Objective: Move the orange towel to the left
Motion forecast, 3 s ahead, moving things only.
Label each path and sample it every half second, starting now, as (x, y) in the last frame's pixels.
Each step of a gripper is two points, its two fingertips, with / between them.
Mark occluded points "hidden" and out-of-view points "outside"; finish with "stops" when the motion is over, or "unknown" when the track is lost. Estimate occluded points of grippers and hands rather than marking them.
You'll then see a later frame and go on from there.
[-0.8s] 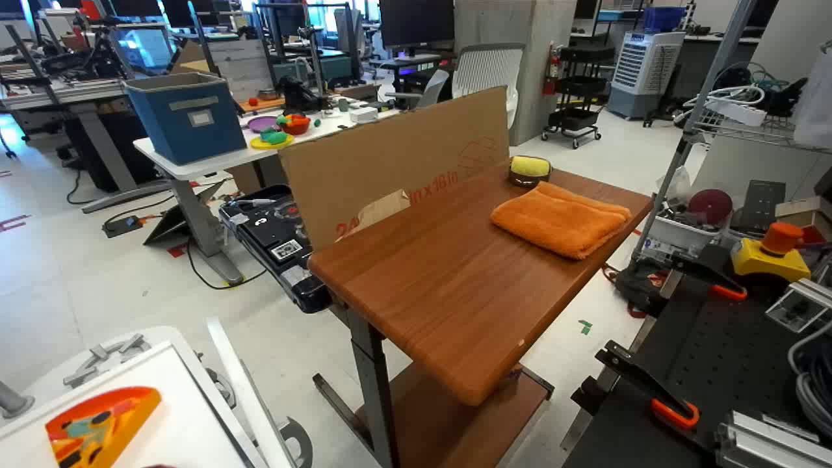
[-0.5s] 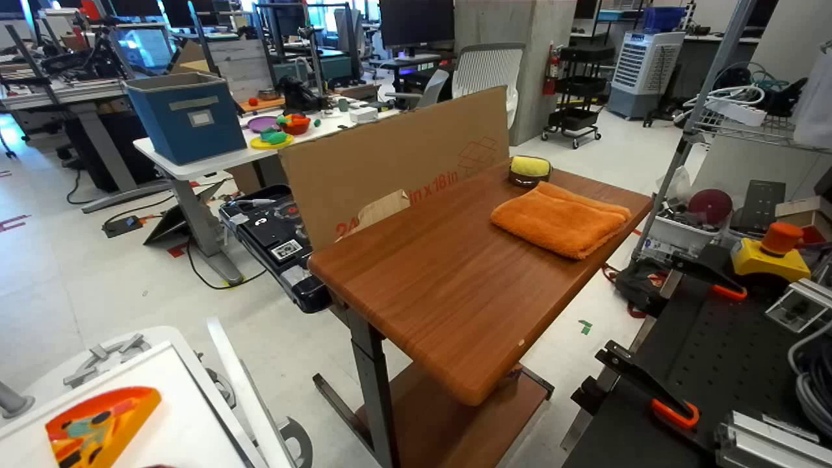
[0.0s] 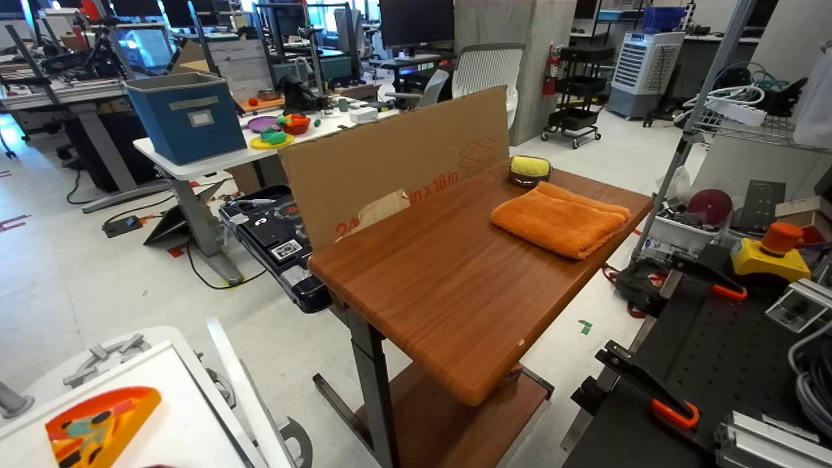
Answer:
orange towel: (560, 218) (560, 218) (560, 218) (559, 219) (534, 237) (503, 265) (486, 280)
gripper: outside (636, 91)/(607, 101) (614, 172)/(588, 189) (600, 220)/(578, 242) (575, 247)/(559, 273) (545, 273)/(534, 306) (531, 278)/(520, 314)

